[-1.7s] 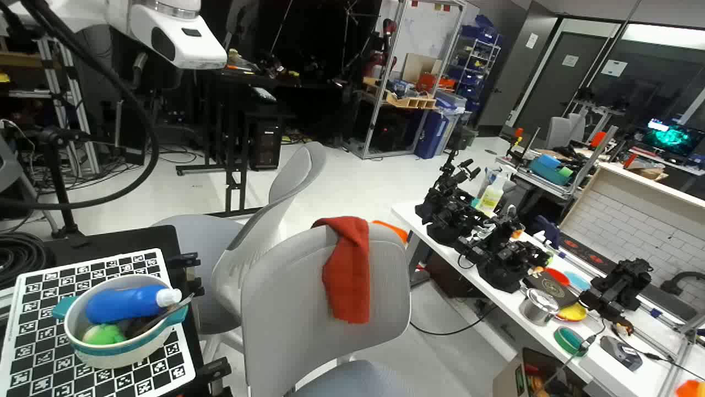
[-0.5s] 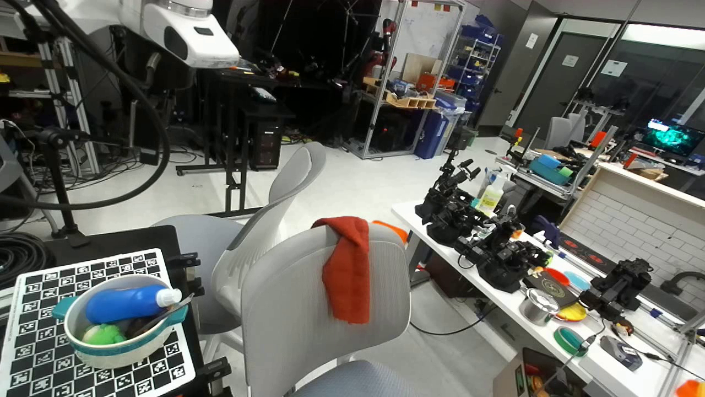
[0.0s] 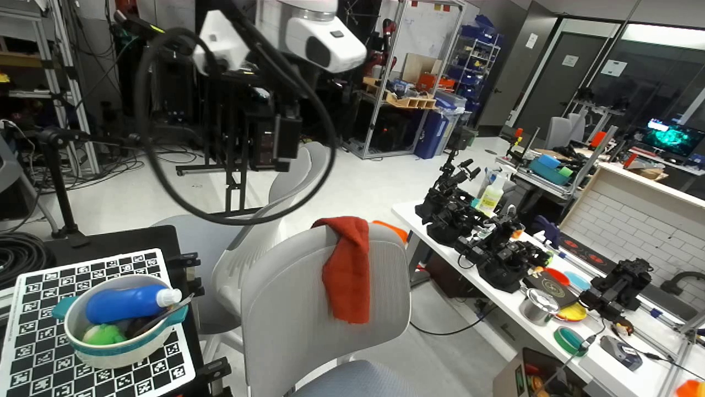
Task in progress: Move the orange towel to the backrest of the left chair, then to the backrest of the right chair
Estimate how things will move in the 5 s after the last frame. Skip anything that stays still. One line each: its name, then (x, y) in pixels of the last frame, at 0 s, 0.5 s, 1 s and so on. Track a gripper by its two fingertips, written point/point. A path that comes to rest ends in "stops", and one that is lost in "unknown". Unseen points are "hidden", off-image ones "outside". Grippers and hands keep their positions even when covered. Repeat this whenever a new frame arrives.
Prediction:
orange towel: (346, 268) (346, 268) (346, 268) (346, 268) (346, 268) (344, 273) (353, 272) (367, 234) (382, 191) (368, 145) (354, 98)
gripper: (280, 170)/(277, 138) (363, 193)/(356, 164) (378, 219)/(379, 195) (363, 208)/(369, 191) (352, 228)/(361, 212) (343, 250)/(352, 235) (362, 256)/(365, 250) (379, 231)/(380, 229) (398, 161)/(399, 159) (398, 101)/(398, 99) (372, 49)/(372, 47)

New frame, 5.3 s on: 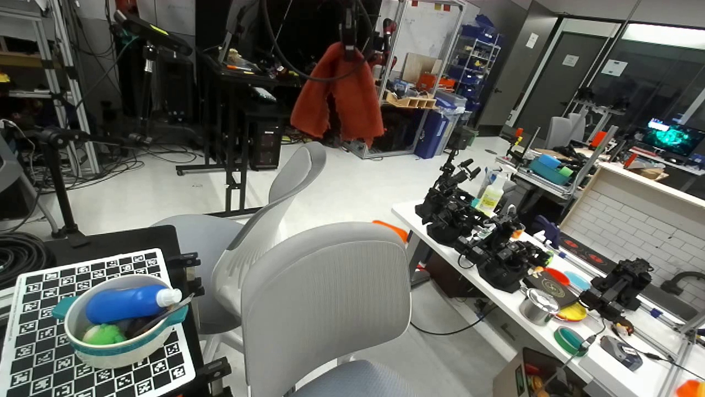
orange towel: (339, 95) (317, 129) (310, 152) (308, 161) (327, 160) (340, 157) (333, 162) (321, 170) (314, 175) stops
gripper: (350, 60)/(350, 59) (327, 101)/(327, 100) (321, 125)/(321, 123) (315, 136)/(314, 135) (338, 135)/(337, 133) (359, 129)/(358, 127) (348, 131)/(347, 129) (333, 129)/(332, 128) (329, 135)/(322, 125) (321, 116)/(310, 99) (273, 109)/(271, 95)

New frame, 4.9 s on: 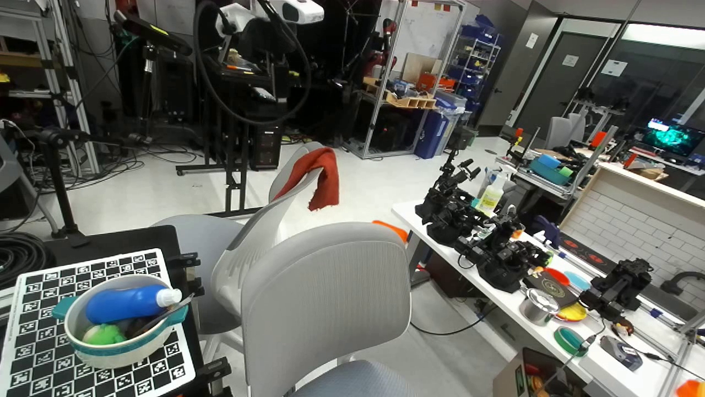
orange towel: (315, 175) (315, 175) (315, 175) (315, 175) (315, 175) (315, 175) (315, 175) (314, 176) (312, 175) (318, 171) (345, 153)
gripper: (283, 112)/(278, 96) (259, 111)/(260, 96) (278, 112)/(275, 95) (329, 122)/(321, 104) (336, 134)/(326, 117) (332, 145)/(324, 130) (332, 152)/(325, 138) (326, 159)/(323, 152) (326, 156)/(326, 154) (333, 151)/(332, 149) (365, 134)/(364, 132)

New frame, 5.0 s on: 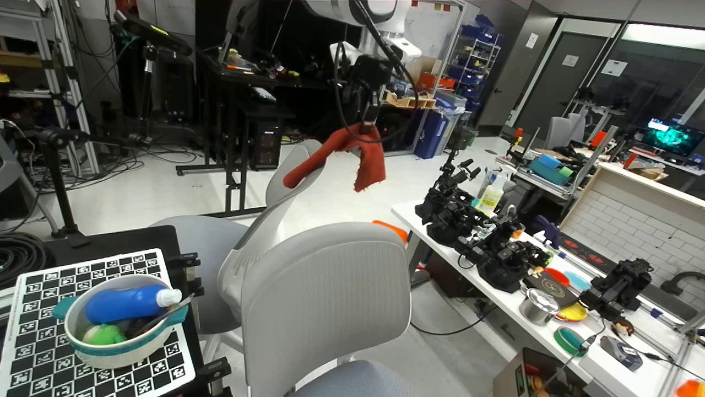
orange towel: (345, 153) (405, 145) (428, 137) (407, 149) (385, 161) (382, 171) (364, 187) (339, 192) (333, 203) (349, 219) (356, 212)
gripper: (365, 134)/(364, 132) (419, 117)/(419, 115) (442, 97)/(442, 95) (420, 116)/(419, 114) (396, 132)/(396, 130) (396, 140)/(396, 139) (375, 157)/(375, 156) (347, 155)/(348, 154) (334, 167)/(336, 165) (366, 194)/(367, 191) (362, 183)/(363, 181)

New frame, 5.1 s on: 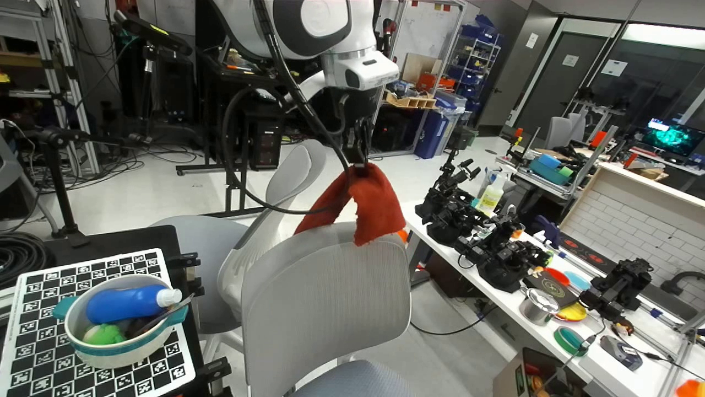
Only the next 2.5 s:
orange towel: (357, 207) (361, 195) (366, 204) (345, 266) (344, 272) (344, 272)
gripper: (363, 175)/(364, 173) (369, 162)/(370, 160) (371, 173)/(372, 171) (357, 199)/(361, 189) (351, 206)/(361, 184) (352, 202)/(363, 178)

